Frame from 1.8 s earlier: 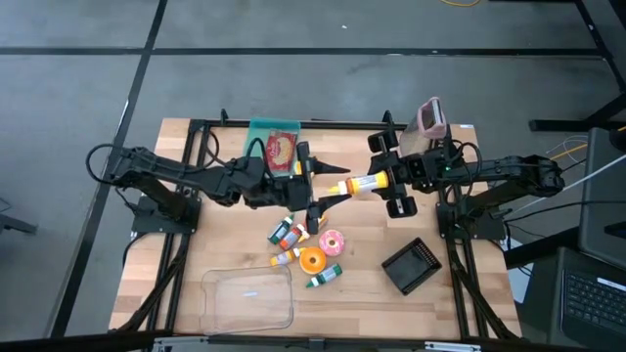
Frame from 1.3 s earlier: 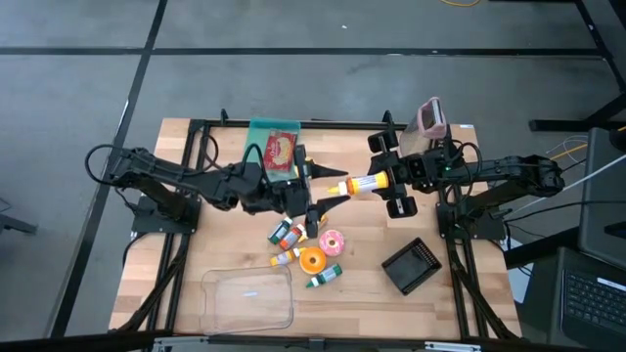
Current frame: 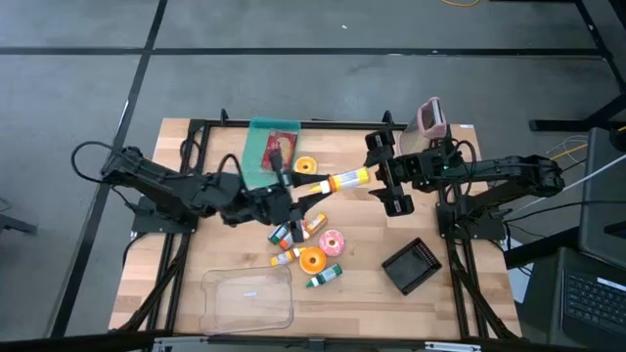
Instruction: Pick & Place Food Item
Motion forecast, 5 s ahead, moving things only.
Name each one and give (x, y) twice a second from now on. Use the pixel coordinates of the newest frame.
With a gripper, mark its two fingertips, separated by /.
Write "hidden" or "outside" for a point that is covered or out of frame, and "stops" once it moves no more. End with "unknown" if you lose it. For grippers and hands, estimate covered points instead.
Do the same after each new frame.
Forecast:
yellow-capped bottle: (342, 181) (303, 199) (271, 214) hidden hidden hidden hidden hidden hidden hidden hidden
robot's left gripper: (329, 177)/(332, 188) (284, 192)/(288, 201) (264, 216)/(267, 224) (256, 244)/(259, 252) (244, 271)/(247, 278) (224, 280)/(228, 287) (224, 280)/(228, 287) (224, 284)/(228, 291) stops
robot's right gripper: (369, 192)/(363, 169) (334, 175)/(332, 154) (332, 184)/(329, 163) stops

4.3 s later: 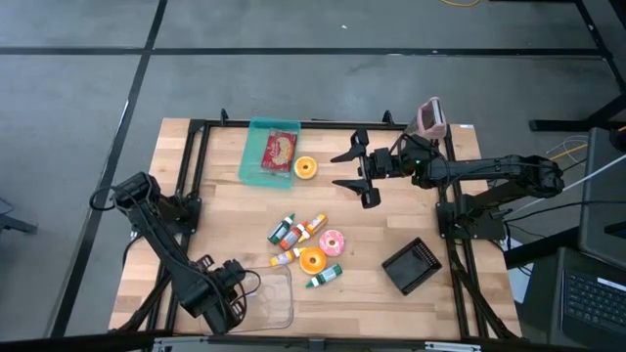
robot's left gripper: (226, 284)/(230, 290) (224, 281)/(231, 292) (228, 275)/(235, 286) (254, 235)/(262, 247) (274, 197)/(282, 206) (271, 220)/(279, 229) (271, 229)/(280, 238) (274, 225)/(283, 234) (272, 229)/(281, 238) (269, 232)/(277, 240) (275, 226)/(280, 231)

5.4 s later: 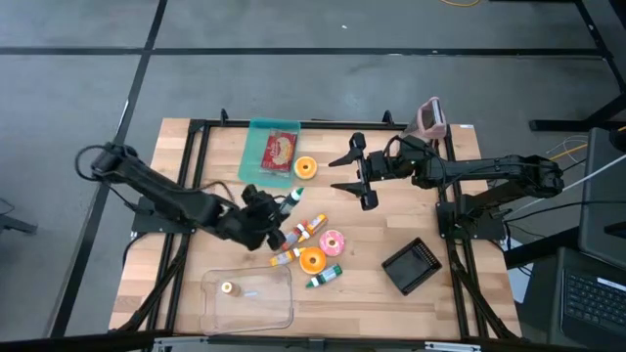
teal-capped bottle: (290, 202) (308, 192) (323, 187) (334, 182) (339, 181) (340, 180) (339, 185) (338, 190) (337, 196) (336, 201) (336, 205)
robot's left gripper: (286, 205)/(290, 212) (310, 187)/(314, 197) (331, 183)/(333, 193) (337, 178)/(338, 188) (345, 180)/(346, 190) (344, 181)/(345, 190) (318, 192)/(320, 210) (275, 185)/(280, 199) (296, 189)/(299, 203) (314, 196)/(314, 209) (327, 195)/(325, 207)
robot's right gripper: (330, 185)/(327, 166) (337, 198)/(330, 178) (336, 195)/(330, 175) (336, 196)/(330, 176) (332, 195)/(326, 177) (331, 187)/(328, 179) (327, 183)/(325, 175) (333, 194)/(332, 187) (336, 206)/(334, 199) (337, 214)/(334, 207) (338, 215)/(335, 209)

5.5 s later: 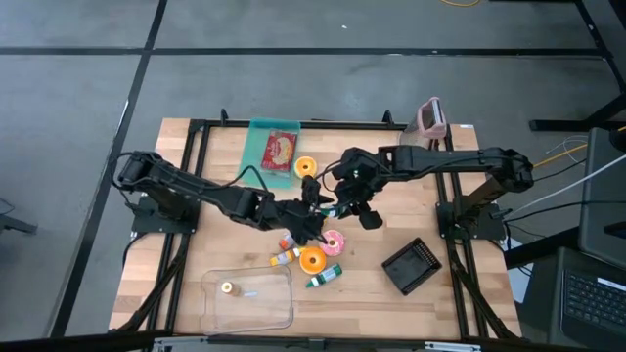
teal-capped bottle: (335, 209) (335, 209) (335, 209) (335, 209) (335, 209) (335, 209) (334, 211) (309, 221) hidden hidden hidden
robot's left gripper: (333, 202)/(330, 214) (337, 204)/(333, 215) (334, 204)/(331, 212) (335, 206)/(332, 214) (335, 206)/(332, 214) (335, 204)/(333, 211) (331, 207)/(329, 214) (305, 215)/(303, 222) (273, 231)/(272, 239) (243, 245)/(243, 252) (248, 257)/(249, 265)
robot's right gripper: (338, 217)/(335, 211) (340, 217)/(337, 211) (341, 217)/(338, 211) (341, 218)/(338, 212) (341, 218)/(338, 212) (341, 218)/(338, 212) (341, 219)/(335, 208) (344, 209)/(339, 194) (343, 203)/(339, 188) stops

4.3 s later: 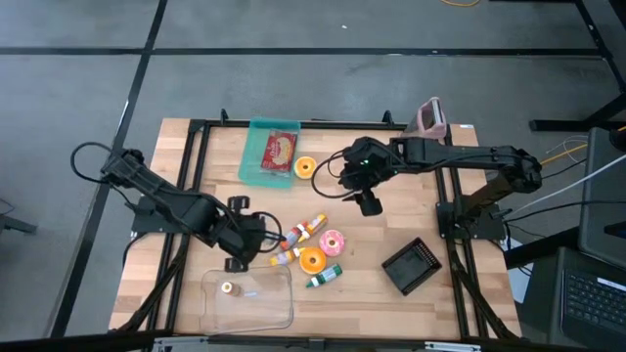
robot's left gripper: (253, 234)/(253, 241) (242, 252)/(242, 260) (256, 264)/(256, 272) (273, 263)/(272, 271) (276, 267)/(275, 275) (276, 269)/(275, 277) (279, 273)/(278, 280) (285, 276)/(283, 284) (284, 277)/(282, 284) (283, 275)/(281, 288) (286, 265)/(284, 279)

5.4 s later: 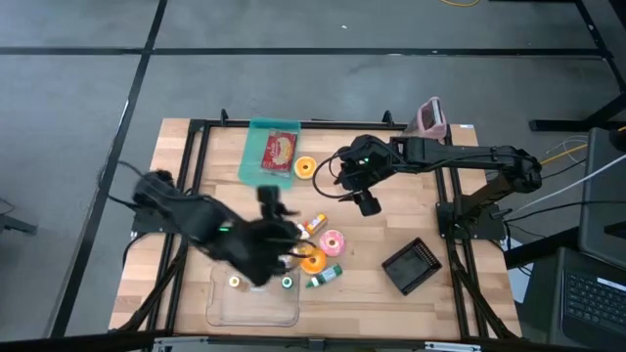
green bottle: (325, 276) (325, 276) (325, 276) (325, 276) (325, 276) (325, 276) (325, 276) (324, 277) (324, 279) (319, 256) (317, 227)
robot's left gripper: (300, 215)/(301, 230) (241, 174)/(248, 186) (234, 195)/(239, 206) (267, 218)/(265, 231) (284, 222)/(281, 233) (291, 220)/(289, 231) (294, 213)/(292, 225) (293, 216)/(292, 227) (293, 217)/(291, 228) (294, 217)/(292, 228) (300, 214)/(299, 226)
robot's right gripper: (339, 201)/(333, 186) (295, 172)/(294, 153) (288, 179)/(284, 165) (328, 204)/(325, 189) (341, 225)/(341, 210) (344, 256)/(341, 242) (338, 280)/(333, 265) (333, 279)/(329, 267) (332, 280)/(329, 273) (325, 257)/(322, 248) (325, 227)/(325, 219)

